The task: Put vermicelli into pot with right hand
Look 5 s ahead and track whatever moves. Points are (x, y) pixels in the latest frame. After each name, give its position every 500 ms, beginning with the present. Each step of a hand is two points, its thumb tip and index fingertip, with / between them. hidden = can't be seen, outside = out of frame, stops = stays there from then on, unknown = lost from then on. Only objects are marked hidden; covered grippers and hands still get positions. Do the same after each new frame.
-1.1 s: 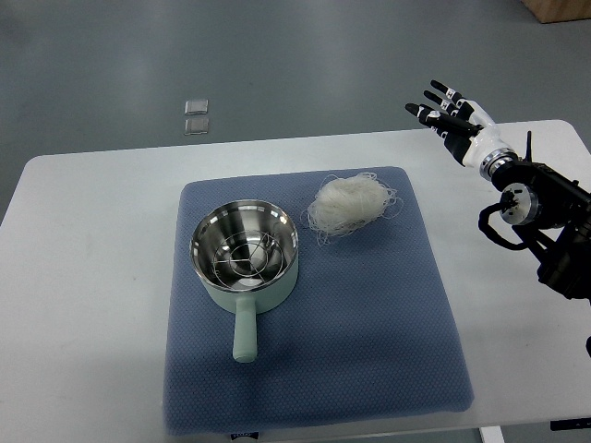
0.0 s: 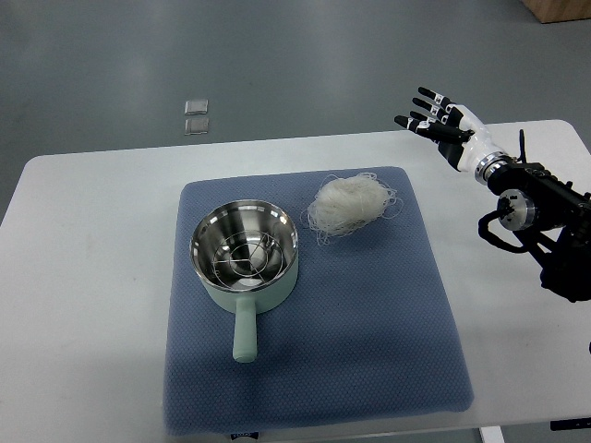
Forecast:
white vermicelli bundle: (350, 203) (350, 203) (350, 203) (348, 204) (339, 179) (330, 155) (306, 154) (272, 170) (260, 202) (246, 226) (227, 239)
right robot hand: (396, 119)/(419, 90) (376, 162)/(373, 104) (369, 217)/(334, 165) (375, 224)/(340, 176) (366, 190)/(341, 146) (356, 155)/(341, 116) (334, 149)/(321, 110) (302, 163)/(287, 118) (289, 192)/(265, 153) (298, 185)/(272, 140) (320, 147)/(299, 84)

